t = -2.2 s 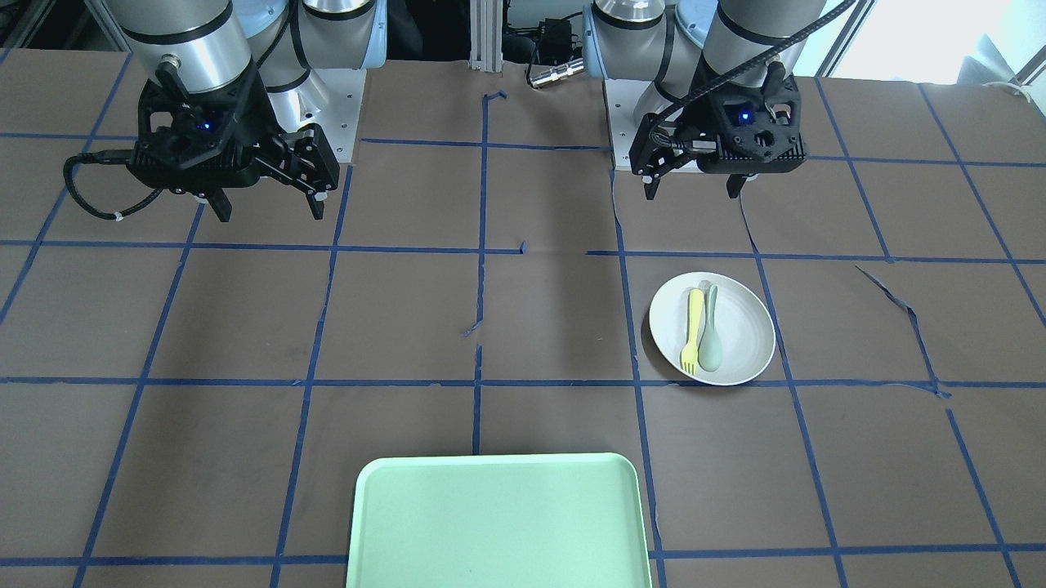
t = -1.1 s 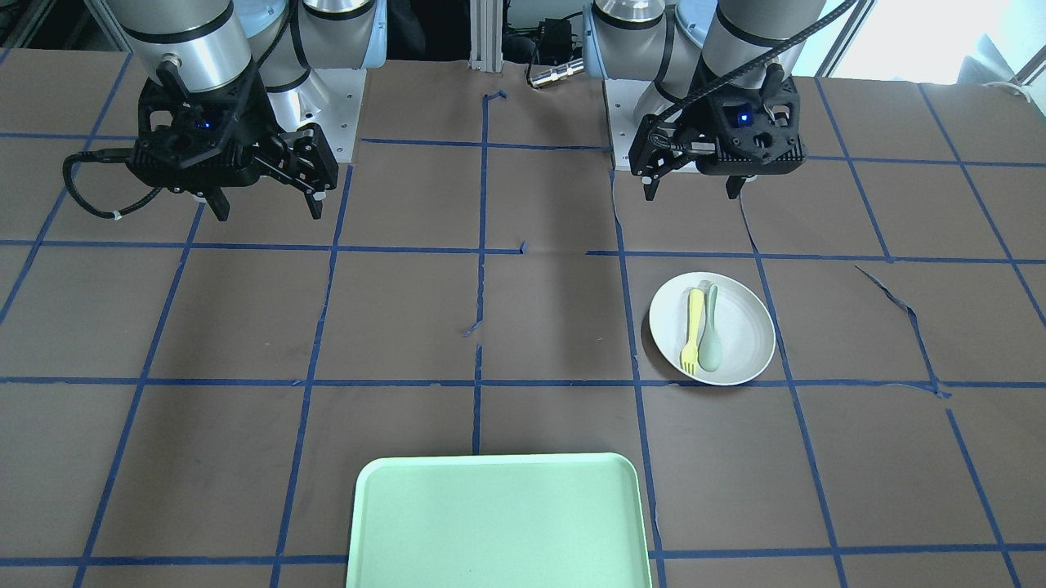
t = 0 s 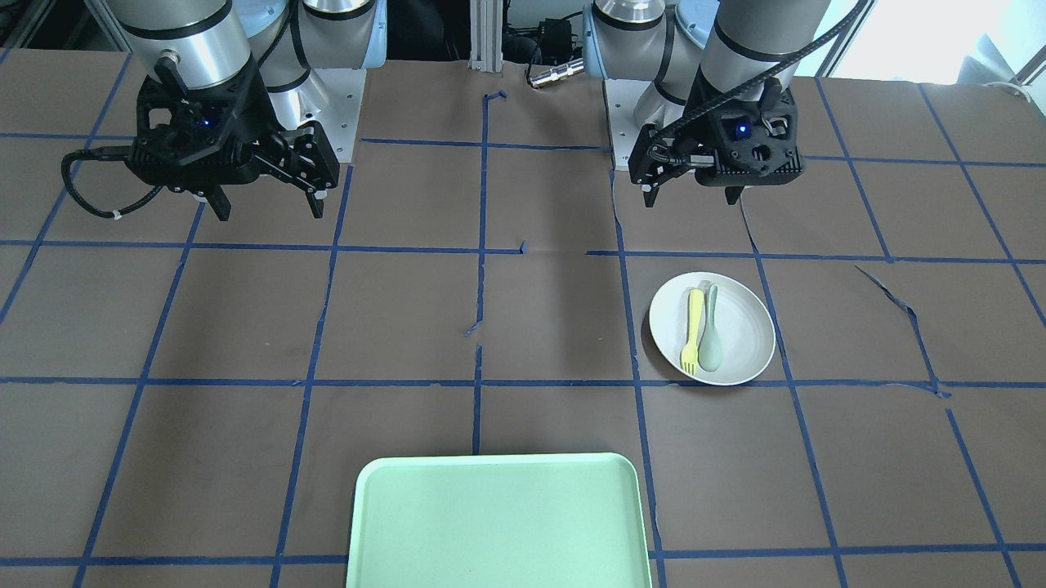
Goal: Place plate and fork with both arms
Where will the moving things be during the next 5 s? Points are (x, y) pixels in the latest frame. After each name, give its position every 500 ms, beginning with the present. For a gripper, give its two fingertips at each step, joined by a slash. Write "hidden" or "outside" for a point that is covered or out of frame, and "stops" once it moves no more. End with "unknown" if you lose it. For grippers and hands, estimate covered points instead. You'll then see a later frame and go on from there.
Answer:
white round plate: (713, 328) (713, 328) (713, 328) (713, 328) (713, 328) (712, 327) (706, 335) (687, 376) (635, 441) (550, 514) (520, 545)
yellow fork: (693, 330) (693, 330) (693, 330) (693, 330) (693, 330) (693, 327) (688, 336) (667, 379) (613, 445) (529, 519) (500, 548)
pale green spoon: (711, 328) (711, 328) (711, 328) (711, 328) (711, 328) (711, 327) (706, 335) (687, 376) (636, 436) (554, 508) (525, 538)
robot's left gripper: (725, 199)/(651, 202) (783, 244)/(715, 248) (800, 291)/(745, 289) (797, 311)/(752, 308) (780, 320)/(752, 318) (768, 322)/(755, 321) (761, 332)/(759, 332) (745, 365)/(742, 365) (701, 431)/(699, 432) (615, 498)/(613, 499) (581, 538)/(578, 538)

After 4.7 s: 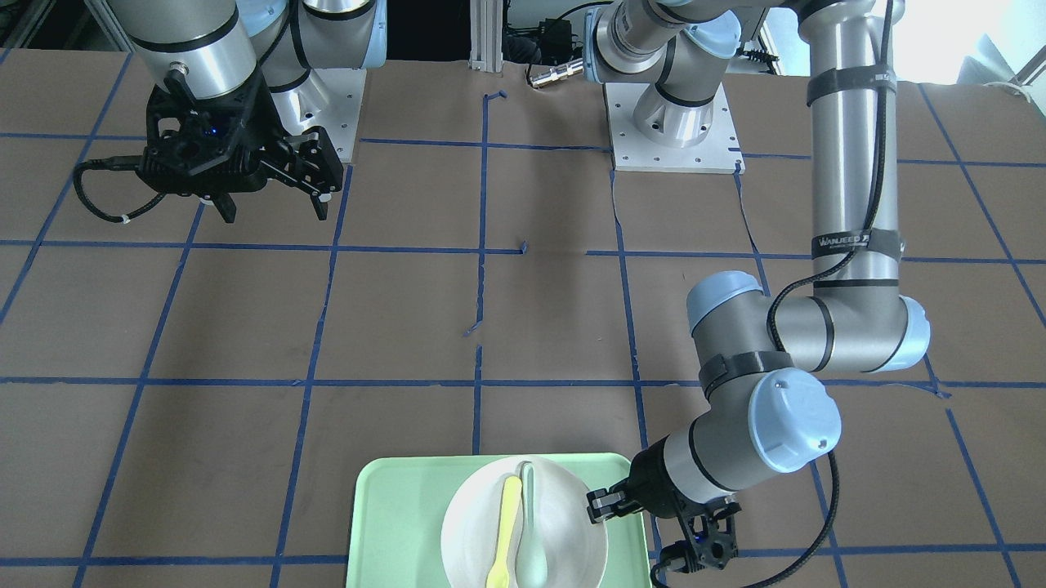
white round plate: (525, 536) (518, 550) (513, 559) stops
pale green spoon: (529, 529) (524, 542) (520, 550) stops
robot's left gripper: (596, 514)/(593, 514) (580, 540)/(577, 540) (610, 521)/(581, 527) (728, 442)/(667, 448) (741, 341)/(672, 345) (699, 238)/(622, 234) (714, 215)/(635, 214) stops
robot's right gripper: (321, 215)/(237, 217) (321, 216)/(237, 218) (321, 216)/(236, 218) (321, 216)/(236, 218) (321, 216)/(236, 218) (321, 216)/(236, 218) (323, 234)/(238, 238) (416, 353)/(335, 370) (509, 490)/(438, 498) (521, 523)/(468, 522) (510, 530)/(483, 529)

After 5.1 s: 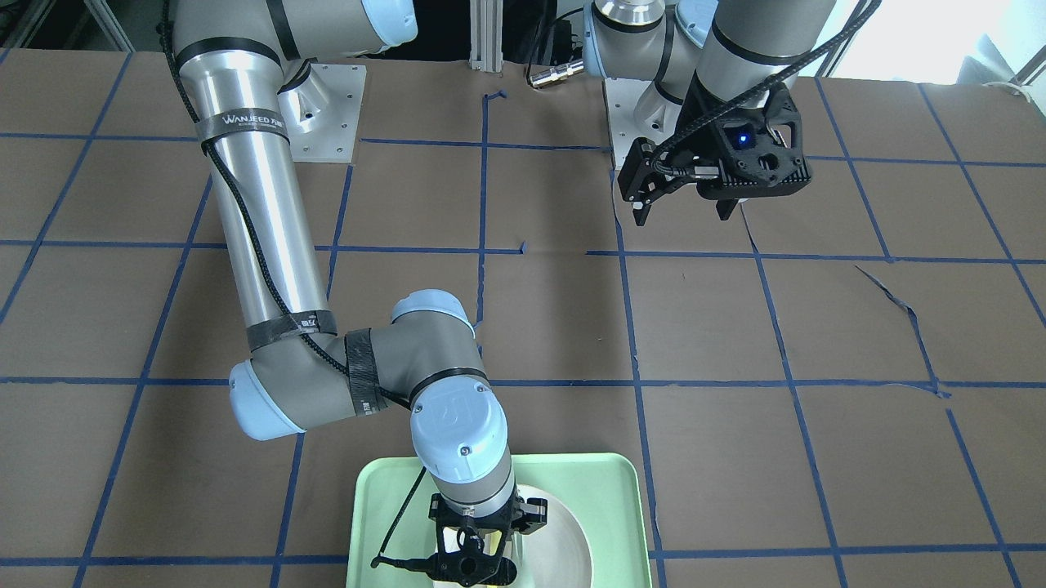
yellow fork: (495, 559) (495, 559) (493, 559) (479, 559) (428, 560) (405, 560) stops
robot's right gripper: (509, 531)/(484, 530) (511, 542)/(486, 539) (507, 545)/(483, 542) (501, 545)/(485, 544) (466, 554)/(450, 555) (411, 552)/(395, 553) (413, 540)/(385, 542) (407, 487)/(330, 493) (293, 319)/(206, 316) (280, 221)/(194, 216) (286, 200)/(204, 194)

